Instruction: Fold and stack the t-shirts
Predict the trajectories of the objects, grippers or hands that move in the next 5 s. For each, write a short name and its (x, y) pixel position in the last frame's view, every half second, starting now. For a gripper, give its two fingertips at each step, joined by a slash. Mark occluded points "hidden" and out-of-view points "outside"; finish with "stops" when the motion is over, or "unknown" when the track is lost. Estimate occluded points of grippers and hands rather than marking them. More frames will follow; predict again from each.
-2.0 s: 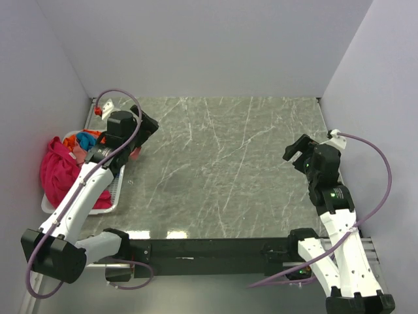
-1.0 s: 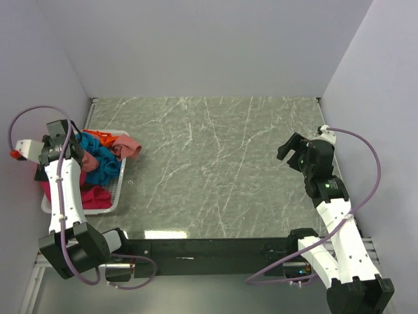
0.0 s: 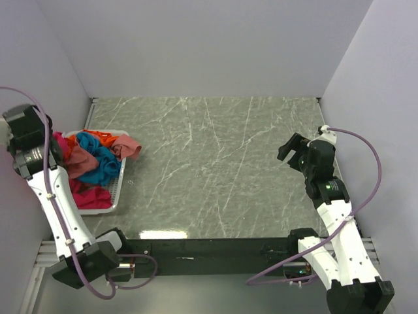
crimson red t-shirt: (71, 174) (115, 125) (168, 106) (201, 137) (228, 163) (228, 163) (227, 162) (226, 159) (222, 143) (229, 116) (226, 102)
robot's left gripper: (37, 131)/(37, 131) (103, 52)/(103, 52) (194, 17)/(194, 17) (157, 108)/(176, 100) (157, 162)/(176, 151) (159, 169)/(174, 160) (166, 161)/(167, 161) (166, 156)/(166, 156) (166, 112)/(166, 112) (147, 51)/(147, 51) (169, 29)/(169, 29)
robot's right gripper: (281, 148)/(299, 156) (282, 148)/(300, 157) (284, 147)/(302, 156) (290, 157)/(309, 168) (260, 176)/(278, 184) (249, 189)/(266, 195) (247, 191)/(259, 195) (257, 188)/(257, 188) (280, 134)/(280, 134) (324, 82)/(324, 82) (299, 44)/(299, 44)

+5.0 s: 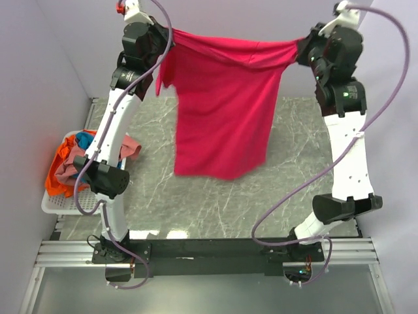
crimson red t-shirt: (225, 101) (234, 84) (228, 112) (222, 139) (218, 155) (216, 154) (218, 150) stops
robot's left gripper: (170, 29)/(170, 29) (163, 58)/(163, 58) (144, 163)/(164, 152) (155, 156)/(174, 146) (165, 160)/(184, 152) (161, 138)/(180, 132) (174, 117)/(191, 113) (177, 150)/(197, 145) (183, 205)/(205, 201) (187, 208)/(199, 207) (186, 208)/(186, 208)
robot's right gripper: (300, 40)/(300, 40) (301, 93)/(301, 93) (243, 201)/(257, 205) (247, 146)/(263, 151) (248, 129)/(262, 133) (248, 161)/(261, 166) (230, 188)/(246, 191) (270, 163)/(286, 174) (287, 168)/(302, 182) (288, 168)/(303, 182) (287, 175)/(301, 190)

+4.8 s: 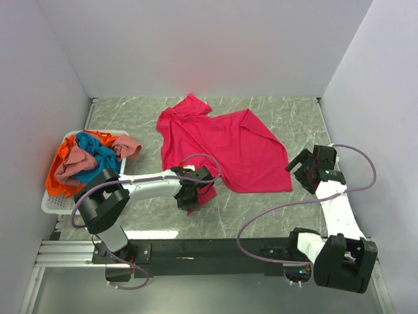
crimson red t-shirt: (217, 150) (215, 151) (215, 151) (215, 151) (226, 141) (240, 134) (233, 157) (222, 180) (217, 183) (218, 178) (217, 183)
robot's left gripper: (189, 209)/(189, 209) (166, 207)/(166, 207) (166, 209)/(166, 209) (165, 207)/(165, 207) (168, 158)/(168, 158) (107, 89)/(107, 89) (76, 56)/(76, 56) (173, 99)/(173, 99) (181, 114)/(181, 114) (177, 119)/(177, 119) (169, 136)/(169, 136)
robot's right gripper: (288, 170)/(303, 184) (284, 185)/(296, 197) (283, 190)/(291, 199) (287, 188)/(287, 188) (304, 152)/(304, 152) (364, 113)/(364, 113) (390, 124)/(390, 124) (307, 135)/(307, 135) (291, 136)/(291, 136) (292, 137)/(292, 137) (294, 147)/(294, 147)

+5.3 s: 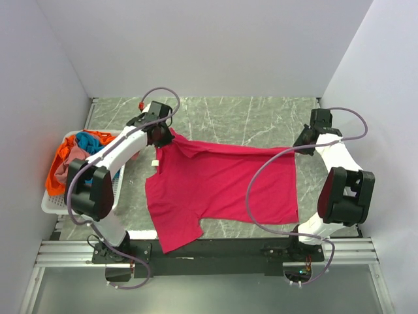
crimson red t-shirt: (217, 185) (217, 187) (217, 188) (217, 188) (217, 188) (219, 181) (221, 163) stops
robot's left gripper: (169, 143)/(169, 143) (165, 158)/(165, 158) (166, 175)/(166, 175) (153, 183)/(173, 171) (163, 158)/(182, 148) (161, 154)/(179, 143) (167, 134)/(182, 123) (159, 130)/(177, 119) (160, 203)/(181, 194) (163, 218)/(173, 214) (174, 216)/(174, 216)
robot's right gripper: (296, 150)/(296, 150) (297, 152)/(297, 152) (297, 155)/(297, 155) (291, 170)/(305, 180) (276, 155)/(291, 165) (278, 152)/(292, 162) (281, 136)/(294, 145) (286, 133)/(301, 144) (284, 161)/(299, 174) (285, 162)/(300, 175) (283, 176)/(297, 188)

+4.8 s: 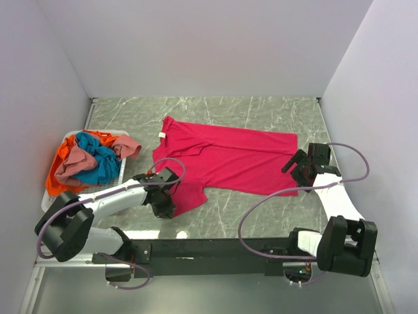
crimson red t-shirt: (221, 162) (221, 161) (221, 161) (221, 160) (223, 158) (224, 154) (224, 151) (225, 149) stops
robot's left gripper: (171, 217)/(171, 216) (173, 213)/(173, 213) (171, 209)/(171, 209) (171, 205)/(171, 205) (177, 182)/(177, 182) (179, 155)/(179, 155) (176, 140)/(176, 140) (177, 126)/(177, 126) (180, 121)/(180, 121) (181, 121)/(191, 119) (177, 134)/(195, 129)
robot's right gripper: (284, 171)/(298, 184) (283, 184)/(294, 194) (284, 191)/(293, 201) (288, 194)/(289, 195) (287, 189)/(287, 189) (289, 175)/(289, 175) (290, 165)/(290, 165) (291, 160)/(291, 160) (290, 156)/(290, 156) (290, 154)/(291, 155) (285, 150)/(297, 160)

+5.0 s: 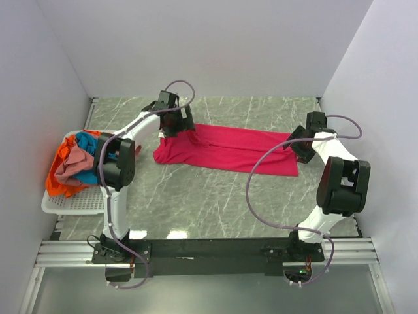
crimson red t-shirt: (225, 148) (225, 148) (227, 148) (227, 148) (226, 149) (208, 167) stops
robot's left gripper: (179, 136)/(196, 130) (200, 139)/(217, 135) (211, 125)/(226, 122) (192, 132)/(209, 128) (185, 136)/(201, 130) (204, 118)/(218, 111) (212, 117)/(226, 111) (204, 108)/(220, 101) (182, 187)/(202, 182) (179, 220)/(194, 215) (187, 222)/(188, 222)
robot's right gripper: (285, 150)/(297, 160) (283, 155)/(295, 165) (284, 152)/(296, 162) (266, 129)/(280, 135) (262, 153)/(276, 159) (206, 208)/(220, 208) (200, 219)/(213, 215) (222, 186)/(237, 187) (232, 209)/(246, 211) (232, 215)/(242, 217) (235, 216)/(241, 218)

